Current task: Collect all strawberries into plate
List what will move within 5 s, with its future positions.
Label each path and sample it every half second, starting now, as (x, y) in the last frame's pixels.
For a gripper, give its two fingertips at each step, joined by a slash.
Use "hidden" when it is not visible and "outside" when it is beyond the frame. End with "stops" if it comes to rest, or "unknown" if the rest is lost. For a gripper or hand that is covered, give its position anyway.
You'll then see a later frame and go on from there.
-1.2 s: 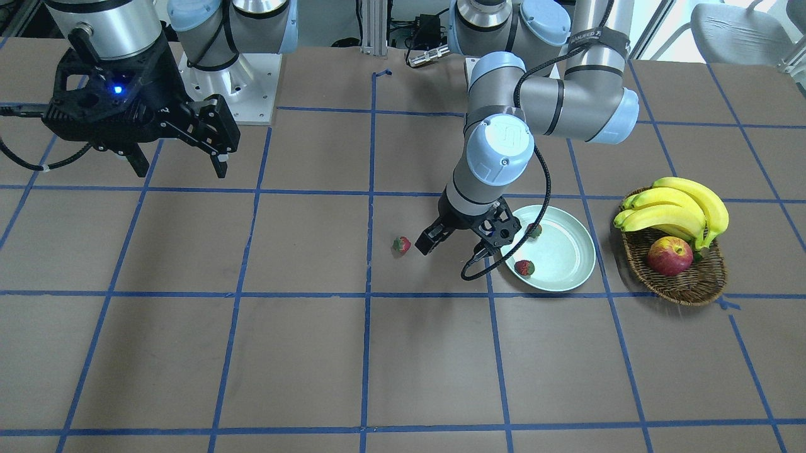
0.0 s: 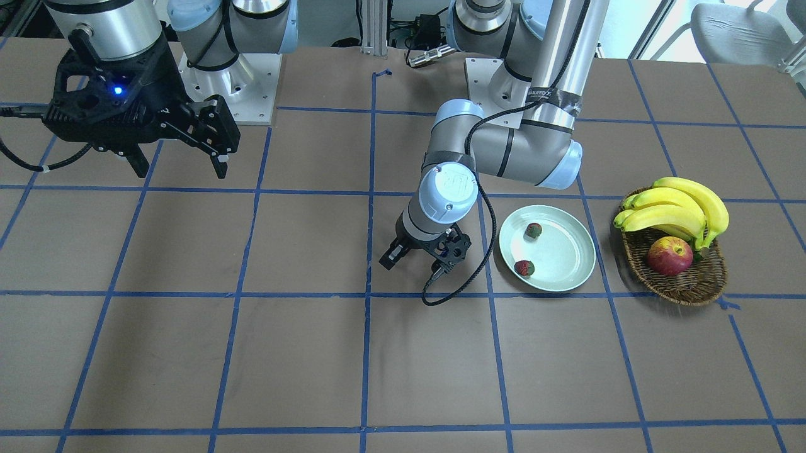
small red strawberry: hidden hidden hidden (465, 238) hidden hidden hidden hidden hidden (558, 245) (558, 245)
robot's left gripper: (411, 234)/(389, 260) (404, 241)/(394, 253) (425, 244)/(414, 253) (475, 229)/(462, 238) (521, 221)/(507, 229) (536, 215)/(523, 222) (549, 226)/(535, 232) (551, 238)/(537, 244) (564, 234)/(530, 249) (579, 225)/(538, 242) (592, 208)/(544, 225)

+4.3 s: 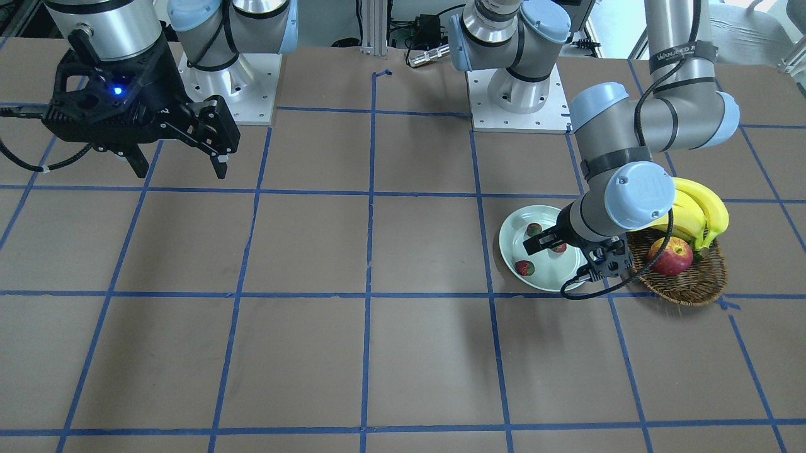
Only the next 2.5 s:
robot's left gripper: (572, 230)/(533, 247) (592, 213)/(546, 230) (589, 201)/(537, 216) (584, 186)/(527, 194) (592, 160)/(529, 162) (587, 145)/(524, 143)

